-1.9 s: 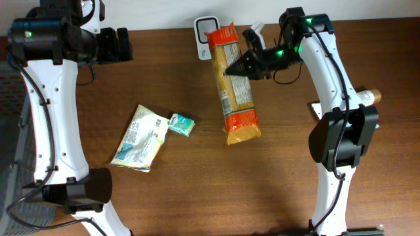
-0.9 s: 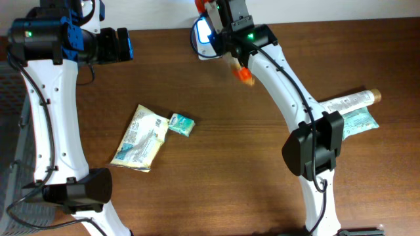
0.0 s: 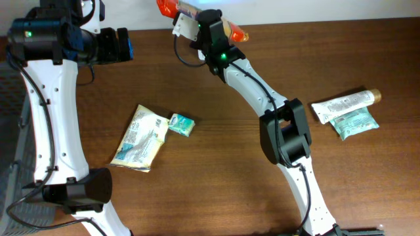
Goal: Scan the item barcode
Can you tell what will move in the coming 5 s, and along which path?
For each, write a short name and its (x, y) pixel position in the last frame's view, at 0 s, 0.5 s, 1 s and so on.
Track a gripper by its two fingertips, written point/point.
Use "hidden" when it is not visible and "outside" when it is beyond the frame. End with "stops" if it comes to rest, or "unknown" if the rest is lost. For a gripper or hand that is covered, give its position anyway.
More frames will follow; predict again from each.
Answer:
orange spaghetti packet: (202, 19) (284, 59) (325, 89) stops
small teal tissue pack: (182, 125) (182, 125) (182, 125) (182, 125) (182, 125) (204, 95) (229, 66) (231, 59) hidden hidden hidden
robot's right gripper: (196, 20)/(196, 18) (284, 44)/(285, 44) (325, 71)/(337, 89) (220, 75)/(245, 76) (187, 122)/(198, 120) (193, 123)/(194, 123) (243, 70)/(243, 70) (232, 77)/(232, 77) (220, 5)/(220, 5) (217, 22)/(217, 22) (281, 45)/(281, 45)

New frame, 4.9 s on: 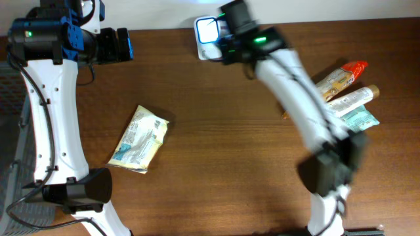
pale yellow snack bag: (139, 140) (139, 140) (139, 140) (139, 140) (140, 139) (154, 136) (160, 133) (163, 130) (166, 127) (170, 123) (169, 125)
robot's right gripper: (239, 44)/(239, 44) (355, 93)/(366, 101) (217, 77)/(239, 76) (173, 127)/(189, 127) (160, 140)/(160, 140) (176, 126)/(187, 124) (164, 146)/(167, 144) (179, 122)/(186, 119) (168, 161)/(175, 158) (196, 113)/(214, 111) (184, 125)/(194, 120)

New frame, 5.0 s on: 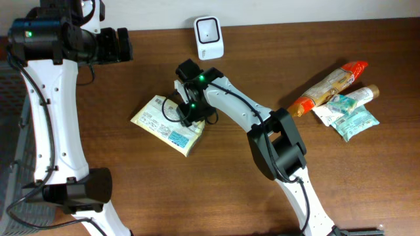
pale yellow snack bag: (169, 125) (185, 111) (193, 125) (187, 129) (185, 123) (182, 122) (194, 126) (200, 130) stops
robot's right gripper: (184, 125)/(194, 120) (199, 115)/(199, 115) (210, 121)/(218, 112) (212, 147)/(228, 152) (218, 123)/(223, 124) (196, 117)/(213, 116) (219, 114)/(219, 114) (233, 111)/(233, 111) (218, 112)/(230, 105) (189, 114)/(220, 116) (208, 136)/(234, 148)

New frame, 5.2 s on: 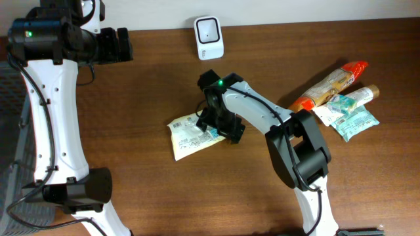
pale yellow snack bag: (199, 132) (190, 127) (233, 73) (229, 30) (226, 4) (224, 3) (221, 3) (330, 64) (339, 98) stops
robot's right gripper: (205, 132)/(230, 143) (203, 123)/(203, 123) (253, 68)/(253, 68) (257, 24)/(257, 24) (221, 15)/(222, 15) outside outside (354, 58)/(354, 58) (343, 86)/(367, 99) (355, 74)/(402, 81) (308, 119)/(352, 110)

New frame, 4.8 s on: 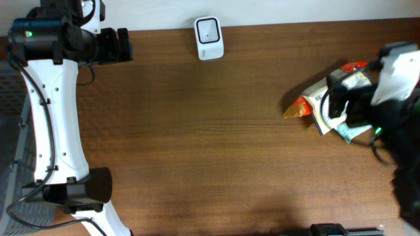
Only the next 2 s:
robot's left gripper: (97, 53)/(135, 47) (97, 53)/(135, 47) (95, 34)/(134, 31) (107, 141)/(145, 146) (107, 147)/(144, 152)
robot's right gripper: (328, 73)/(380, 62) (288, 144)/(323, 136) stops

